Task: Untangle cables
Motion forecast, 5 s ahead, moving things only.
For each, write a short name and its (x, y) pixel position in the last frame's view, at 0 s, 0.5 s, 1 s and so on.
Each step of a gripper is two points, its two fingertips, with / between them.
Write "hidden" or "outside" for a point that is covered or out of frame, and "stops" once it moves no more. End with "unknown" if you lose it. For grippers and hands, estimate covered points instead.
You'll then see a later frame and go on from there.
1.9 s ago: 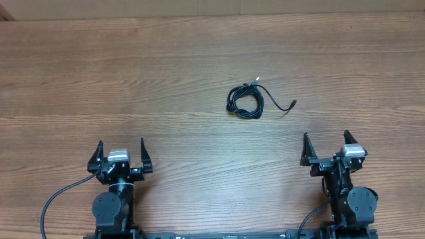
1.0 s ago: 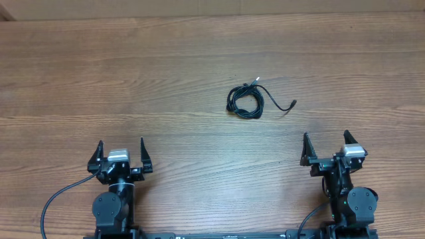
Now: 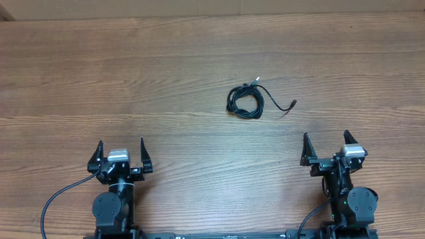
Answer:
robot's left gripper: (104, 142)/(141, 139) (103, 142)/(140, 139) (105, 141)/(142, 140) (139, 139)/(169, 146) (144, 139)/(174, 148) (145, 124)/(175, 128) (176, 112)/(209, 122) (201, 83)/(234, 97) (211, 85)/(240, 97) (219, 88)/(241, 97) (223, 99)/(236, 103)

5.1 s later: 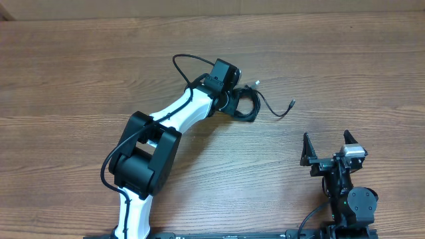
black cable bundle: (247, 104) (224, 126) (209, 131) (209, 131) (209, 131) (211, 132) (214, 136) (212, 136) (209, 135) (201, 126) (196, 122)
robot's left gripper: (228, 101)/(231, 102) (204, 118)/(204, 118) (189, 121)/(214, 114) (184, 129)/(200, 128) (192, 158)/(212, 139) (205, 146)/(205, 145) (171, 124)/(200, 126) (190, 155)/(214, 138) (211, 151)/(212, 151) (175, 122)/(176, 122) (180, 117)/(181, 117)

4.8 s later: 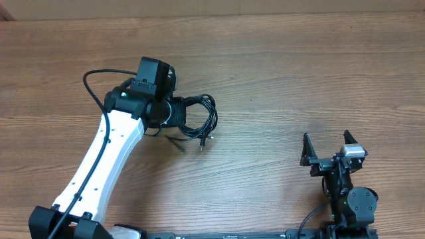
black cable bundle: (196, 121) (196, 124) (195, 127) (195, 129) (199, 130) (202, 130) (203, 130) (200, 131) (201, 130) (201, 129) (213, 130)
robot's left gripper: (179, 117)/(180, 117) (179, 121)/(180, 121) (178, 128)/(179, 128) (179, 126)/(180, 126) (179, 126)/(180, 125) (185, 130)/(186, 129) (184, 130)/(185, 129) (183, 130)/(184, 130) (183, 131)/(184, 131) (184, 129)/(184, 129) (197, 123)/(198, 123)
robot's right gripper: (307, 135)/(344, 132) (307, 135)/(344, 132) (307, 135)/(344, 132) (307, 135)/(344, 132) (307, 135)/(344, 132) (307, 135)/(344, 132) (306, 135)/(343, 132) (306, 135)/(342, 132) (282, 149)/(299, 141) (283, 149)/(287, 150) (267, 146)/(272, 153)

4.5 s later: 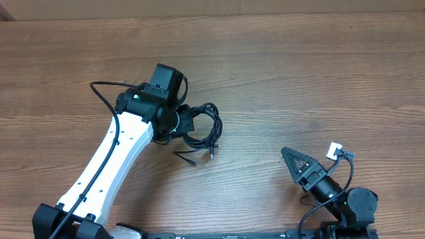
black cable bundle: (201, 129) (213, 130) (225, 131) (234, 132) (229, 130) (227, 130) (230, 131) (233, 132) (234, 132) (232, 132) (239, 135)
robot's left gripper: (184, 129)/(184, 129) (197, 123)/(198, 123) (216, 130)/(217, 130) (213, 130)/(214, 130) (206, 128)/(207, 128) (198, 123)/(198, 123) (206, 128)/(206, 128) (212, 135)/(212, 135) (210, 134)/(210, 134) (206, 132)/(206, 131) (219, 133)/(219, 133)
robot's right gripper: (283, 149)/(287, 150) (267, 146)/(272, 153) (234, 153)/(243, 159) (234, 145)/(234, 146) (227, 150)/(228, 151) (228, 153)/(236, 161) (230, 151)/(236, 156) (229, 149)/(236, 151) (228, 155)/(230, 155) (218, 158)/(219, 157) (233, 141)/(234, 141)

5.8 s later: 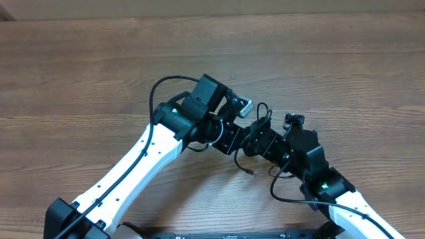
black cable bundle: (252, 135) (244, 138) (236, 140) (228, 142) (231, 140) (233, 138) (235, 137) (236, 136) (236, 135) (211, 121) (201, 115)
robot's left gripper: (245, 143)/(245, 143) (211, 118)/(211, 118) (220, 125)/(220, 125) (224, 134)/(224, 134) (225, 125)/(226, 125) (227, 127)/(228, 127) (206, 133)/(231, 131) (209, 134)/(235, 136) (225, 129)/(226, 129) (185, 107)/(186, 107) (188, 117)/(188, 116)
robot's right gripper: (246, 131)/(256, 137) (239, 141)/(249, 143) (238, 142)/(252, 149) (238, 143)/(259, 147) (238, 130)/(249, 126) (240, 130)/(240, 130) (246, 144)/(247, 144) (249, 144)/(250, 144) (244, 143)/(244, 143) (235, 136)/(244, 144) (211, 156)/(226, 154)

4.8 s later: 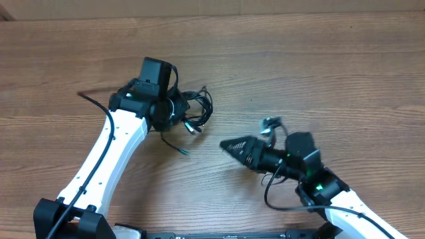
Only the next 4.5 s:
black cable bundle: (195, 113) (210, 118) (219, 121) (213, 119) (226, 121) (238, 130) (243, 132) (246, 128) (232, 119) (212, 126)
robot's left gripper: (181, 112)/(182, 111) (202, 124)/(202, 124) (210, 128)/(210, 128) (192, 113)/(192, 112) (219, 118)/(219, 118) (233, 121)/(233, 121) (246, 135)/(246, 135) (251, 133)/(251, 133) (234, 113)/(234, 113) (201, 112)/(201, 112)
robot's right gripper: (222, 145)/(232, 151) (207, 157)/(227, 147) (211, 155)/(212, 154) (210, 160)/(210, 160) (235, 132)/(235, 132) (234, 140)/(234, 140) (241, 131)/(241, 131) (237, 120)/(242, 129) (235, 118)/(245, 135) (237, 126)/(250, 142)

